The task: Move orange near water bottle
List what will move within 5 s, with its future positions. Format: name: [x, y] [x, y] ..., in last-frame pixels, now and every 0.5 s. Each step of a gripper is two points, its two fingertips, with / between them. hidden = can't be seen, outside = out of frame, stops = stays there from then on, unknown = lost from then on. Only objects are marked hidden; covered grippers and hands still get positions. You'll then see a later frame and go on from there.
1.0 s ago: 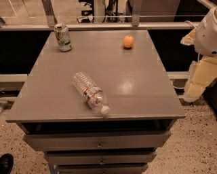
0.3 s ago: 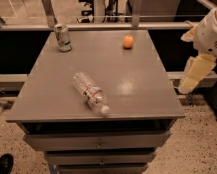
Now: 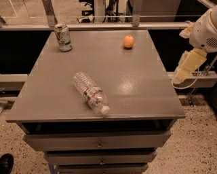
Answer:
orange: [128, 42] [128, 42] [128, 42] [128, 42] [128, 42] [128, 42] [128, 42] [128, 41] [129, 40] [128, 47] [128, 54]
robot gripper: [175, 81]/[180, 35] [161, 69]/[174, 32] [150, 59]/[169, 31] [140, 52]/[160, 31] [129, 49]/[148, 31] [124, 48]/[142, 31] [119, 48]/[135, 33] [120, 45]/[128, 36] [123, 43]/[127, 37] [124, 51]/[127, 43] [125, 58]/[126, 49]

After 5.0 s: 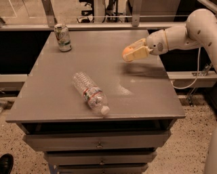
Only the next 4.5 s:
orange: [128, 54] [125, 64] [117, 73] [115, 77] [113, 81] [110, 83] [106, 83] [101, 82] [98, 80] [97, 80]
robot gripper: [125, 58]/[126, 49] [122, 68]/[122, 58] [115, 79]/[113, 67] [112, 83]/[110, 71] [111, 87]/[108, 74] [111, 91]/[106, 72] [116, 93]/[108, 68] [123, 94]/[112, 64] [135, 88]/[126, 57] [145, 81]/[139, 51]

